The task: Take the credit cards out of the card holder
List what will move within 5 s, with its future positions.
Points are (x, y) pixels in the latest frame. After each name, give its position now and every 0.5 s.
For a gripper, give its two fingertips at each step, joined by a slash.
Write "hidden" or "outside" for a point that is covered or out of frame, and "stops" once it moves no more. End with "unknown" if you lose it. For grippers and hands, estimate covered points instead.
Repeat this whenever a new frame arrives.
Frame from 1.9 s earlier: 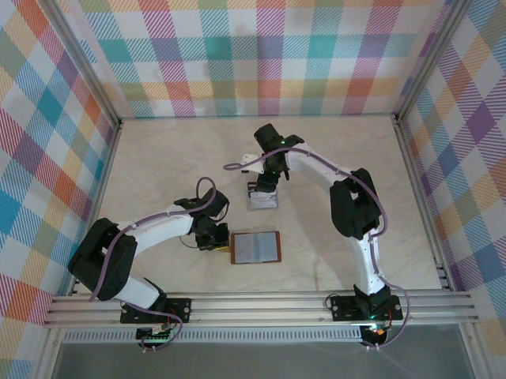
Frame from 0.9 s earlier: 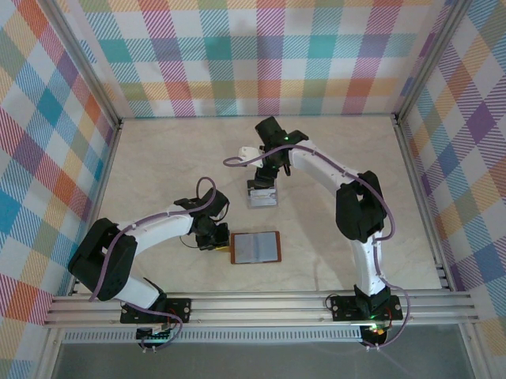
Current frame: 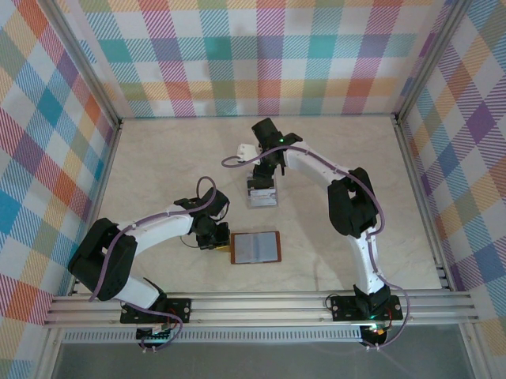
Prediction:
robot's right gripper: (262, 169)/(264, 151) (260, 156)/(263, 136) (259, 159)/(263, 139) (259, 159)/(263, 140) (263, 166)/(273, 158) (254, 222)/(261, 221) (242, 240)/(247, 241) (238, 242)/(242, 242) (247, 240)/(256, 239) (252, 241)/(268, 238) (268, 244)/(285, 240)

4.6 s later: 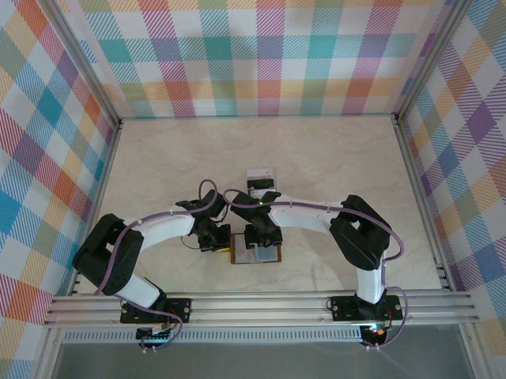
pale pink patterned card: (245, 249) (245, 249) (246, 249) (247, 249) (249, 248) (251, 248) (251, 248) (251, 248) (251, 246) (251, 246) (262, 237)
robot's left gripper: (229, 245)/(230, 245) (228, 247)/(229, 247) (237, 240)/(238, 240) (242, 245)/(242, 245) stops
robot's right gripper: (255, 241)/(271, 238) (268, 244)/(285, 240) (259, 236)/(267, 236) (248, 239)/(254, 239) (250, 239)/(256, 240) (253, 238)/(260, 238) (254, 239)/(261, 239) (254, 242)/(262, 242) (254, 239)/(257, 240) (256, 239)/(257, 239) (267, 234)/(267, 234)

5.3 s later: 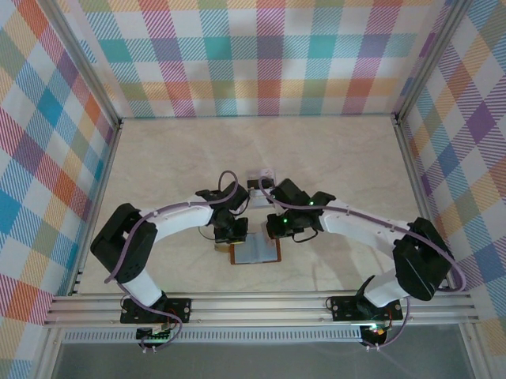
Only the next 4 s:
pale pink patterned card: (268, 233) (269, 194) (262, 175) stops
robot's left gripper: (245, 240)/(245, 240) (234, 230)/(235, 230) (220, 232)/(221, 231) (219, 232)/(220, 231) (219, 235)/(220, 235) (219, 235)/(220, 234) (194, 218)/(217, 216) (151, 195)/(180, 189) (145, 193)/(172, 187)
robot's right gripper: (273, 226)/(274, 226) (278, 182)/(278, 182) (271, 170)/(271, 169) (270, 164)/(270, 163) (266, 170)/(265, 167) (264, 161)/(263, 150) (283, 180)/(295, 153) (324, 197)/(349, 186) (335, 182)/(362, 178)

